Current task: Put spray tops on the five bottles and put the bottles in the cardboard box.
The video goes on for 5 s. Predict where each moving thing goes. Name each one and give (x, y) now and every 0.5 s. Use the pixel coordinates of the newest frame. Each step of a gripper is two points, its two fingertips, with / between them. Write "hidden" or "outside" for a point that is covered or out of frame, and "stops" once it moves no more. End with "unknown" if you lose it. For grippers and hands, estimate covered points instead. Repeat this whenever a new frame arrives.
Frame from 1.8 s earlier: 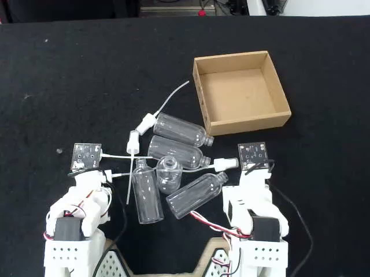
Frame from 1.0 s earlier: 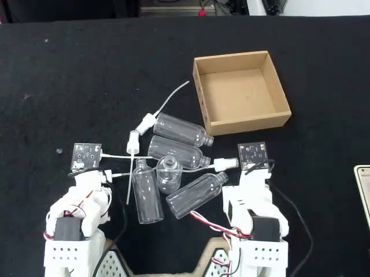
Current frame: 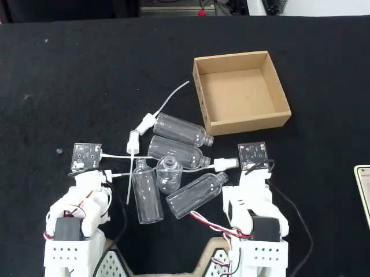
right gripper: (243, 172)/(249, 171) (243, 172)/(249, 171) (243, 172)/(249, 171) (242, 162)/(257, 159) (239, 147)/(262, 140) (212, 143)/(240, 129) (170, 171)/(200, 150) (157, 188)/(186, 163) (155, 187)/(183, 165) (155, 184)/(181, 165) (152, 182)/(176, 165)

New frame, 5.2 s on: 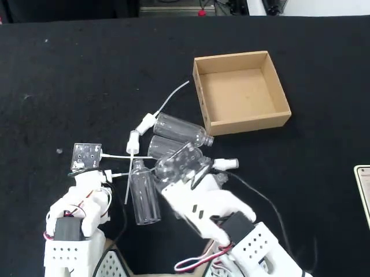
clear plastic bottle: (168, 173) (232, 145) hidden hidden (283, 167) (282, 168) stops
white spray top with tube: (112, 155) (112, 155) (112, 155) (112, 155) (112, 155) (112, 155) (110, 156) (109, 157) (88, 135) hidden hidden
left gripper: (91, 168)/(96, 168) (91, 168)/(96, 168) (91, 168)/(96, 168) (78, 157)/(96, 155) (73, 153)/(99, 146) (78, 158)/(105, 145) (80, 160)/(98, 147) (81, 162)/(91, 149) (64, 134)/(71, 122) (26, 121)/(37, 116) (20, 155)/(32, 153)
right gripper: (154, 178)/(177, 161) (216, 141)/(246, 126) (283, 156)/(308, 161) (276, 157)/(300, 161) (271, 158)/(296, 162) (270, 159)/(295, 163) stops

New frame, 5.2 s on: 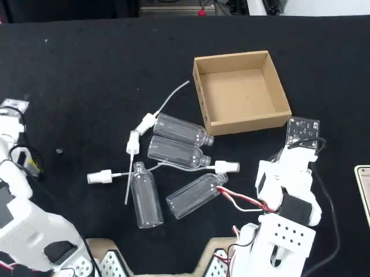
clear plastic bottle: (281, 169) (281, 169) (281, 169) (281, 169) (247, 155) (213, 140) (182, 125) (180, 126) stops
white spray top with tube: hidden hidden hidden hidden hidden hidden (57, 118) (112, 100) (165, 87) (191, 74) (190, 70)
left gripper: (28, 175)/(39, 173) (29, 179)/(40, 176) (29, 182)/(40, 179) (30, 186)/(40, 183) (32, 160)/(44, 158) (34, 133)/(48, 133) (66, 94)/(82, 96) (118, 74)/(137, 80) (168, 56)/(190, 66) (191, 42)/(215, 52) (189, 41)/(212, 48)
right gripper: (269, 160)/(294, 164) (269, 161)/(293, 165) (269, 161)/(293, 165) (269, 161)/(293, 165) (232, 148)/(259, 145) (196, 136)/(226, 126) (162, 121)/(193, 106) (160, 123)/(191, 107) (160, 126)/(190, 110) stops

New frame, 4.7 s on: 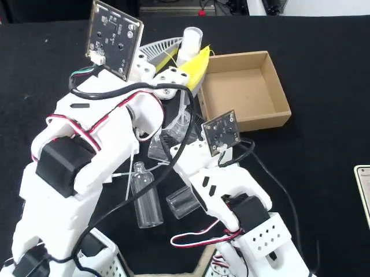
clear plastic bottle: (180, 128) (180, 128) (179, 129) (182, 133) (183, 134) (185, 130) (197, 108) (209, 86) (215, 70) (215, 65) (218, 65)
white spray top with tube: (186, 68) (193, 71) (178, 87) (178, 101) (181, 115) (186, 120) (198, 96) (211, 72) (217, 53) (218, 47) (221, 49)
left gripper: (184, 38)/(209, 46) (193, 42)/(214, 50) (175, 62)/(195, 71) (174, 78)/(193, 85) (165, 81)/(190, 86) (152, 84)/(180, 87) (126, 101)/(152, 101) (99, 118)/(123, 116) (86, 129)/(108, 126) (89, 130)/(111, 127) (89, 130)/(111, 127)
right gripper: (160, 128)/(190, 111) (160, 128)/(190, 111) (159, 129)/(189, 112) (164, 135)/(193, 118) (164, 136)/(194, 119) (166, 130)/(196, 115) (180, 107)/(209, 95) (194, 83)/(221, 76) (202, 64)/(227, 60) (203, 56)/(228, 53) (205, 55)/(230, 53)

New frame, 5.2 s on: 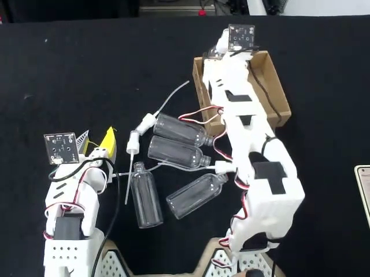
clear plastic bottle: (219, 66) (215, 72) stops
white spray top with tube: (221, 50) (217, 56) stops
clear plastic bottle: (146, 197) (146, 197) (146, 197) (146, 197) (146, 197) (146, 197) (146, 197) (146, 197) (146, 197) (146, 197) (147, 188)
left gripper: (89, 130)/(111, 127) (89, 130)/(111, 127) (89, 130)/(111, 127) (90, 130)/(112, 127) (91, 130)/(113, 127) (93, 130)/(115, 127) (95, 130)/(117, 128) (76, 130)/(98, 124) (48, 133)/(66, 120) (40, 134)/(59, 119) (40, 134)/(59, 119)
right gripper: (205, 55)/(230, 54) (203, 62)/(227, 60) (201, 64)/(227, 61) (199, 66)/(227, 62) (199, 68)/(229, 64) (202, 72)/(234, 67) (204, 75)/(238, 69) (183, 111)/(212, 101) (148, 162)/(173, 149) (132, 194)/(158, 182) (135, 187)/(158, 178)

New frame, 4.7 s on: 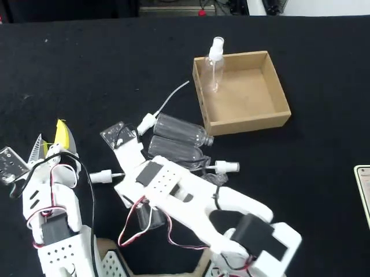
clear plastic bottle: (146, 198) (148, 181) (246, 160) (275, 181) (304, 202) (321, 214) (321, 214) (322, 213) hidden hidden hidden
clear plastic bottle: (196, 195) (201, 192) (204, 190) stops
right gripper: (133, 196)/(157, 187) (136, 181)/(160, 171) (232, 158)/(257, 149) (262, 178)/(286, 170) (291, 199)/(315, 191) (308, 211)/(333, 204) (308, 211)/(334, 204) (309, 210)/(335, 204) (310, 198)/(335, 194) (312, 188)/(336, 187) (312, 185)/(336, 184)

